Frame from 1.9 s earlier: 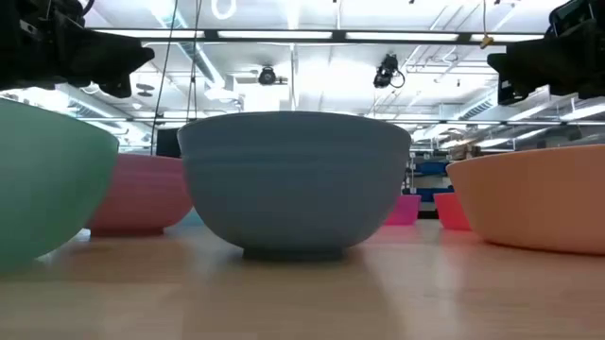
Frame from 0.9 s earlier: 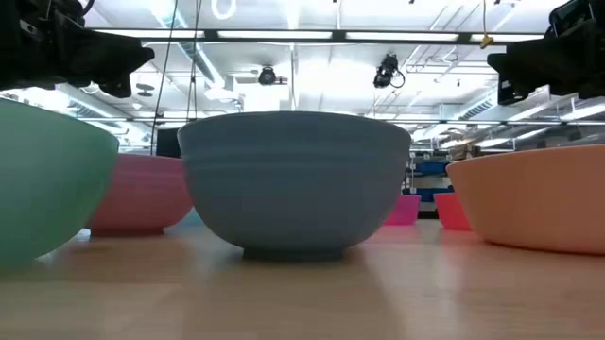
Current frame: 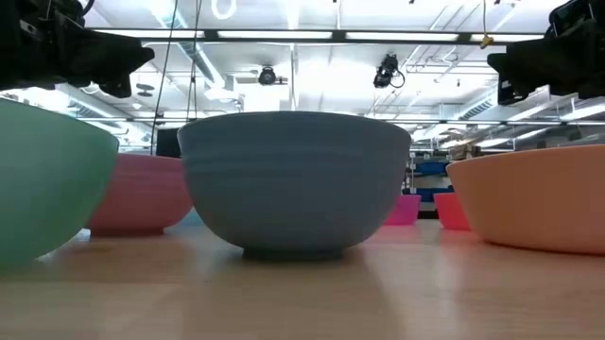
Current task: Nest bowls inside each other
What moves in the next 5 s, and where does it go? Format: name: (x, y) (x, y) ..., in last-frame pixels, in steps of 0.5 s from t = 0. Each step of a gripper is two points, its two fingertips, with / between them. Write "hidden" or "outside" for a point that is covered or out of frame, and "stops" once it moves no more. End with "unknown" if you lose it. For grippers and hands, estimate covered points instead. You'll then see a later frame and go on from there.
green bowl: (28, 181) (28, 181) (28, 181) (28, 181) (28, 181) (28, 181) (28, 181) (28, 181) (21, 168) (12, 151) (4, 134)
robot's left gripper: (152, 53)/(139, 45) (152, 51)/(139, 43) (147, 19)/outside (144, 4)/outside (163, 57)/(160, 42) (169, 68)/(167, 60) (101, 96)/(92, 80) outside outside outside outside
robot's right gripper: (504, 54)/(488, 62) (506, 26)/(490, 37) outside/(498, 1) outside (487, 11)/(478, 27) (455, 46)/(450, 60) (431, 52)/(428, 63) (441, 38)/(442, 46) (440, 46)/(441, 53) stops

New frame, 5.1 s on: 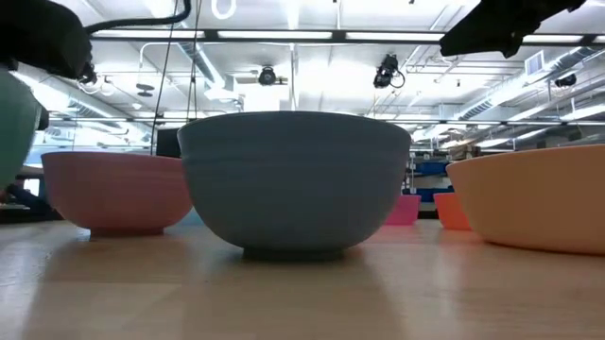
green bowl: (2, 130) (73, 30) (131, 56) (162, 98) (177, 138) (176, 175) (176, 180) (175, 182) (171, 186) stops
robot's left gripper: outside (99, 16)/(99, 16) (136, 51)/(136, 51) (156, 92)/(156, 92) (171, 122)/(171, 122) (165, 161)/(165, 161) (162, 159)/(165, 159) (180, 127)/(184, 127) (187, 160)/(191, 161) (198, 149)/(202, 149) (221, 154)/(225, 153)
robot's right gripper: (439, 45)/(440, 51) (438, 43)/(439, 50) (431, 18)/(433, 25) (427, 3)/(429, 10) (427, 4)/(429, 11) (426, 6)/(428, 13) (419, 19)/(421, 24) stops

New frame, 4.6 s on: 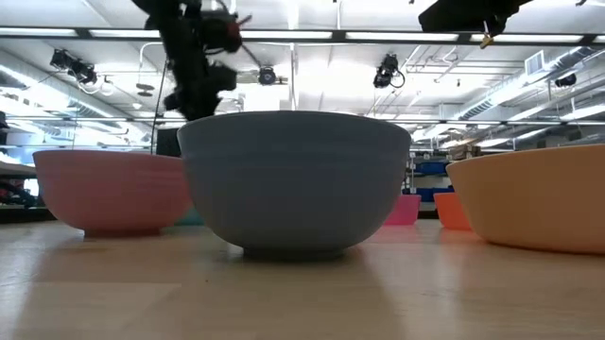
light orange bowl: (556, 199) (556, 199) (556, 199) (556, 199) (556, 199) (556, 199) (556, 199) (558, 199) (518, 166) (410, 84) (300, 27)
robot's left gripper: (210, 139)/(214, 139) (221, 159)/(225, 159) (217, 165)/(221, 164) (215, 165)/(219, 165) (215, 161)/(219, 161) (211, 31)/(213, 23) (187, 13)/(189, 4) (190, 17)/(192, 8) (188, 19)/(190, 12) (162, 41)/(165, 36) (144, 26)/(147, 21)
robot's right gripper: (418, 21)/(421, 27) (418, 20)/(421, 27) (419, 22)/(422, 28) (419, 21)/(421, 28) (419, 21)/(421, 28) (494, 84)/(493, 97) (598, 140)/(599, 149) outside outside (515, 120)/(515, 120) (321, 49)/(321, 49)

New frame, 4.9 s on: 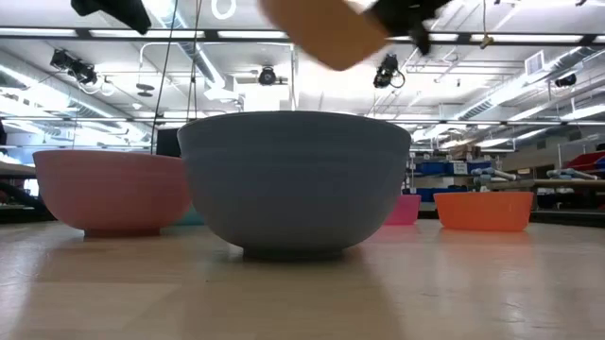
light orange bowl: (323, 19) (209, 60) (171, 114) (167, 129) (167, 144) (168, 161) (168, 175) stops
robot's left gripper: (147, 33)/(150, 27) (146, 8)/(148, 1) stops
robot's right gripper: (346, 39)/(346, 39) (237, 72)/(237, 72) (210, 126)/(210, 126) (209, 135)/(210, 135) (207, 139)/(213, 141) (211, 142)/(218, 144) (252, 123)/(258, 124) (329, 121)/(326, 124) (364, 129)/(355, 131) (374, 164)/(364, 164) (365, 197)/(359, 195)

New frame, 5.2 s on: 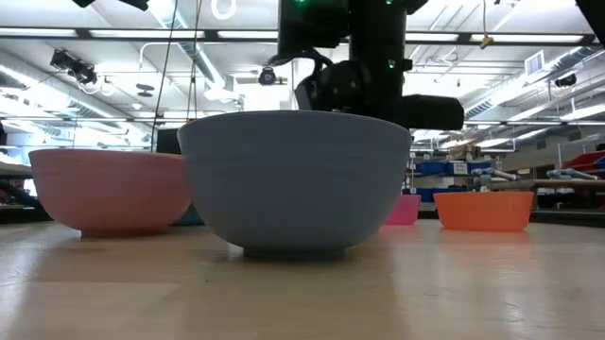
beige bowl: hidden (287, 77) (202, 45) (186, 91) (196, 108) (187, 135) (169, 164) (168, 167) (168, 167) (168, 167) hidden
dusty pink bowl: (114, 192) (114, 192) (114, 192) (114, 192) (114, 192) (114, 192) (112, 192) (112, 192) (112, 192) (112, 191) (107, 182)
robot's left gripper: (149, 8)/(151, 1) (149, 8)/(151, 1) (150, 7)/(153, 0) (152, 5)/outside (152, 5)/outside (152, 5)/outside (112, 36)/(113, 26) (83, 92)/(85, 78) (71, 143)/(76, 138) (71, 159)/(75, 156) (74, 175)/(78, 174)
robot's right gripper: (373, 199)/(372, 199) (294, 78)/(294, 78) (195, 27)/(195, 27) (180, 80)/(180, 80) (190, 99)/(190, 99) (186, 96)/(190, 101) (217, 83)/(221, 86) outside outside stops

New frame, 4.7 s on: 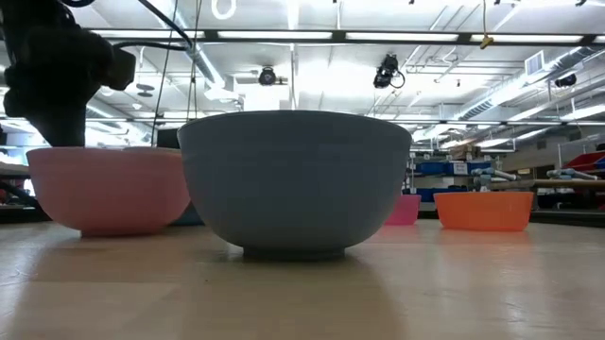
dusty pink bowl: (112, 190) (104, 177) (107, 187) (122, 149) (150, 101) (169, 108) (173, 130) (172, 147) stops
robot's left gripper: (77, 162)/(81, 159) (74, 178)/(78, 178) (79, 177)/(83, 177) (85, 176)/(85, 176) (150, 71)/(150, 71) (159, 80)/(159, 80) (163, 112)/(163, 112) (156, 126)/(162, 127) (153, 126)/(162, 128) (167, 111)/(176, 112) (157, 141)/(166, 142)

